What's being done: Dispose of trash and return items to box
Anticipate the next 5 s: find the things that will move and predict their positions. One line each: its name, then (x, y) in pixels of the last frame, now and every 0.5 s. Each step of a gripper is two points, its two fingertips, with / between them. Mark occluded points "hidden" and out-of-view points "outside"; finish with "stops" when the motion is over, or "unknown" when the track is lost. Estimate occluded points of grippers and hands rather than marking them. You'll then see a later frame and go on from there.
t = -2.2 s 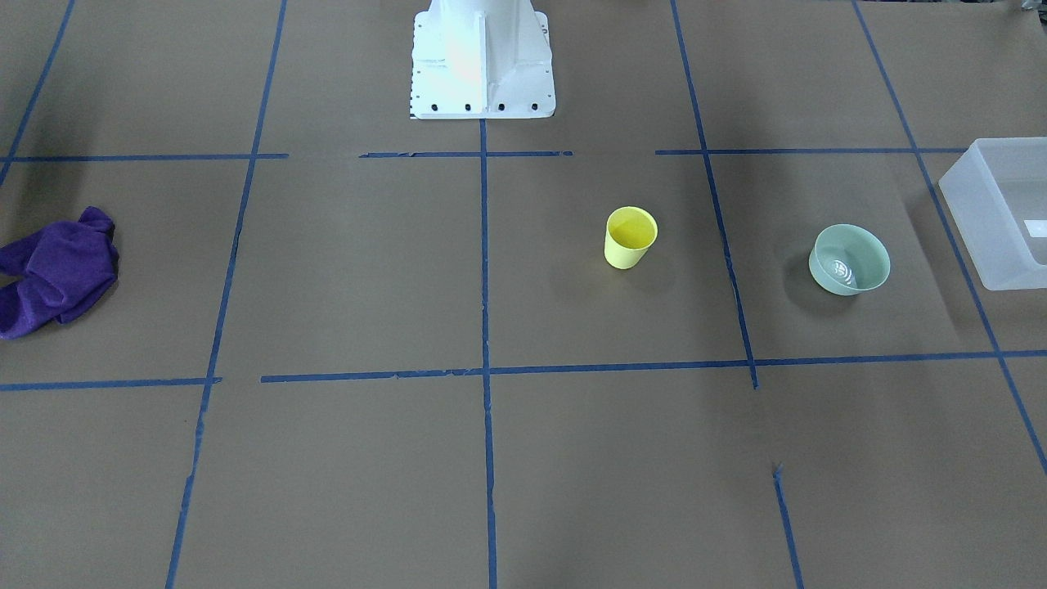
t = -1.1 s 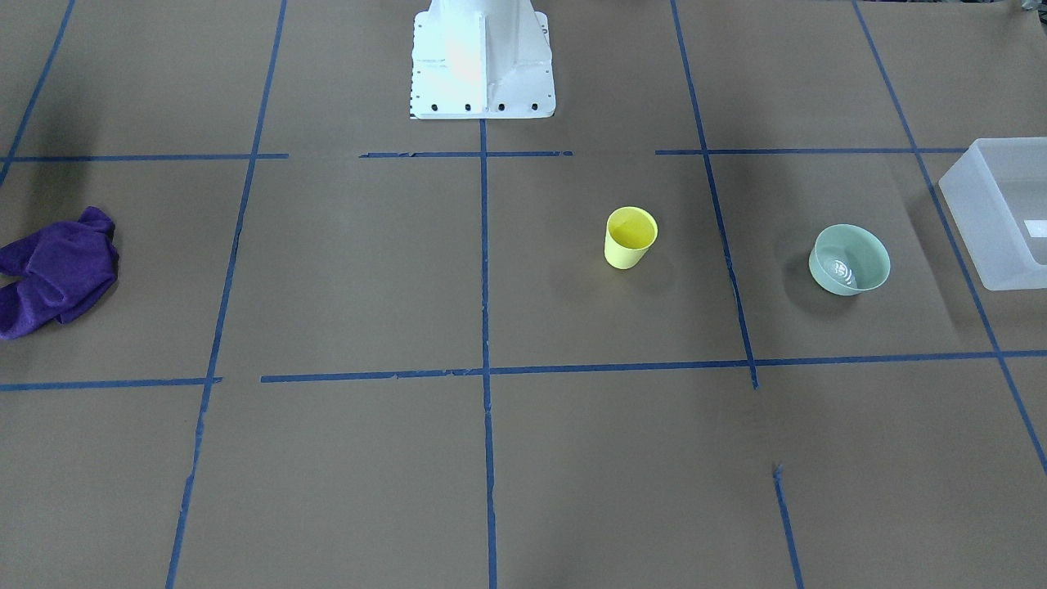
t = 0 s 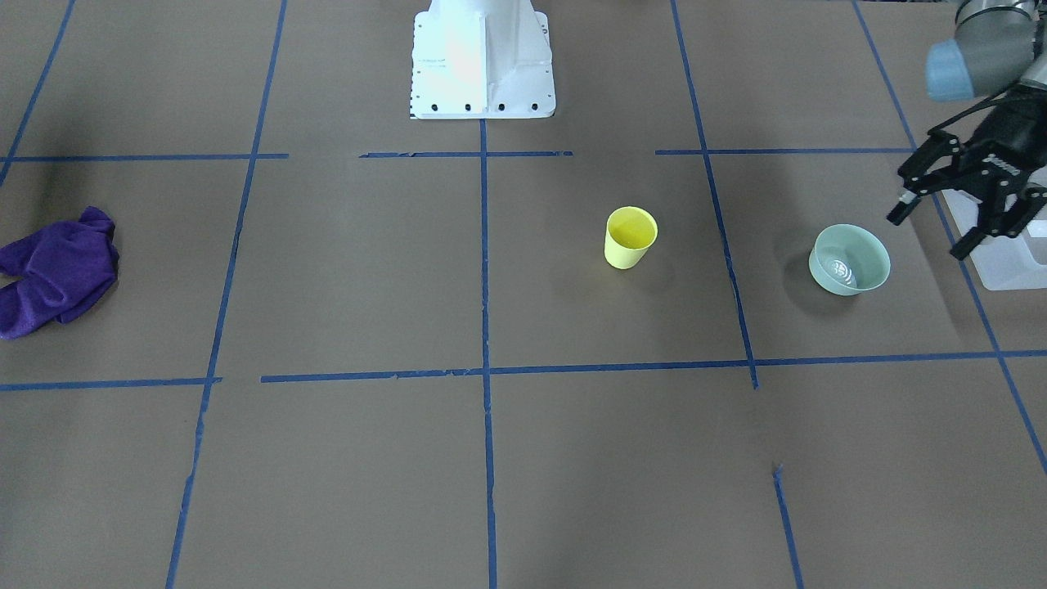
yellow cup: (630, 237) (630, 237) (630, 237) (628, 234) (625, 230) (729, 234) (846, 239) hidden hidden hidden (1019, 190)
robot's left gripper: (960, 258)/(900, 226) (818, 248)/(768, 238) (722, 239)/(681, 243) (676, 222)/(636, 226) (650, 222)/(641, 223) (692, 232)/(690, 232) (881, 239)/(878, 239) outside outside outside (1043, 192)/(1041, 191)

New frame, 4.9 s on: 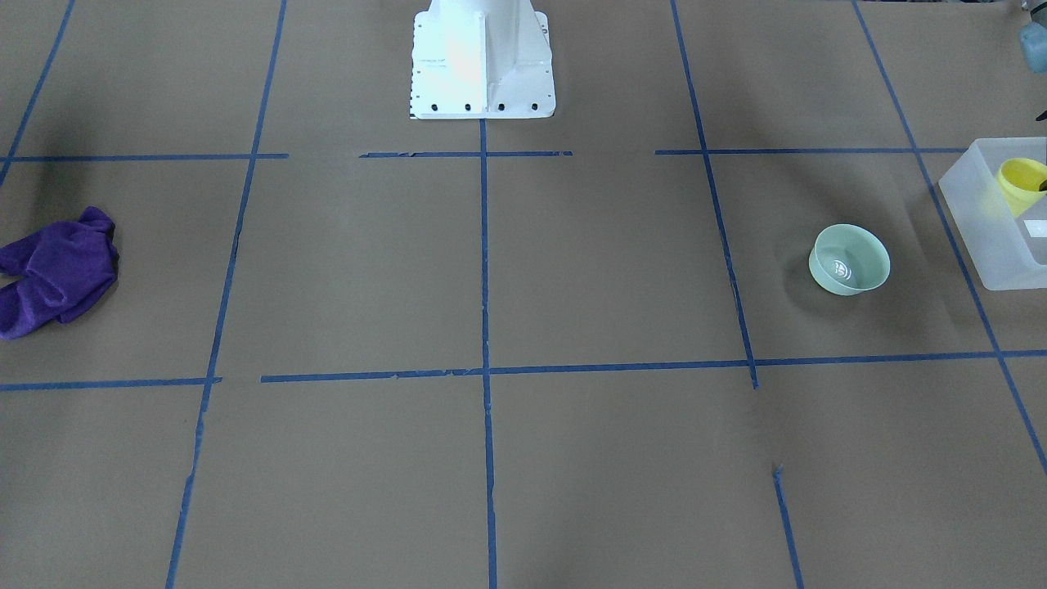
purple cloth: (52, 273) (52, 273) (52, 273) (52, 273) (52, 273) (55, 273) (38, 274) (28, 275) hidden hidden hidden
robot's left gripper: (1045, 192)/(1042, 192) outside/(1023, 181) outside/(1029, 194) outside/(1035, 207) outside/(1035, 207) outside/(1036, 210) outside/(1036, 210) outside/(1037, 216) outside/(1015, 238) outside/(977, 262) (998, 291)/(936, 278)
robot's right gripper: outside outside outside (45, 251)/outside (72, 267)/(12, 287) (74, 275)/(51, 284) (50, 275)/(47, 277) outside outside outside outside

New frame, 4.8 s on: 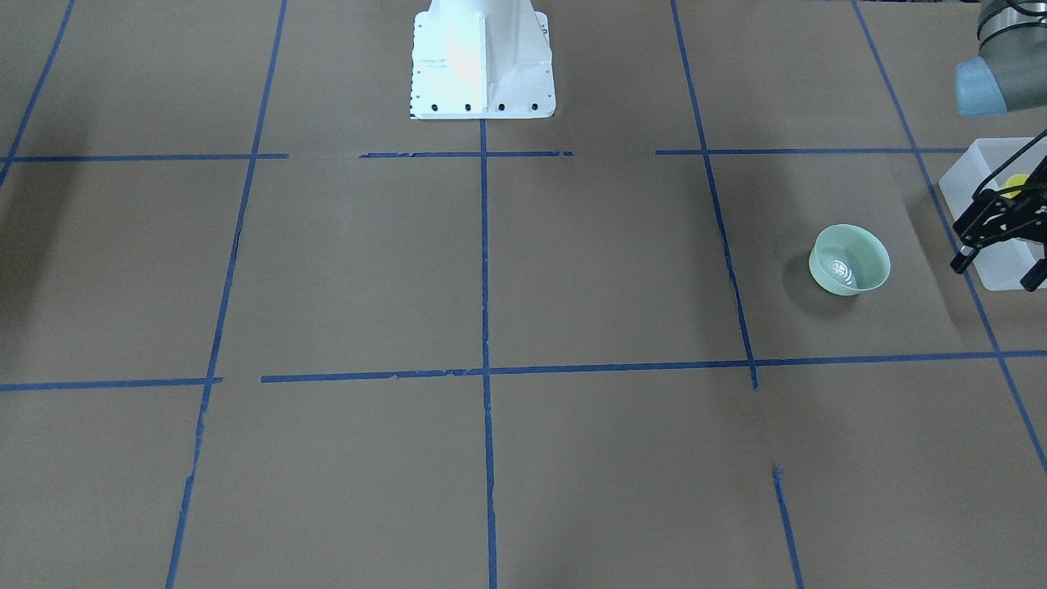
pale green bowl: (849, 260) (849, 260) (849, 260) (845, 256) (855, 245) (954, 223) (1031, 206) hidden hidden hidden hidden
robot's left gripper: (1022, 288)/(955, 271) (962, 283)/(907, 275) (925, 264)/(885, 259) (894, 260)/(875, 257) (870, 252)/(868, 251) (945, 235)/(943, 234) outside outside outside outside outside

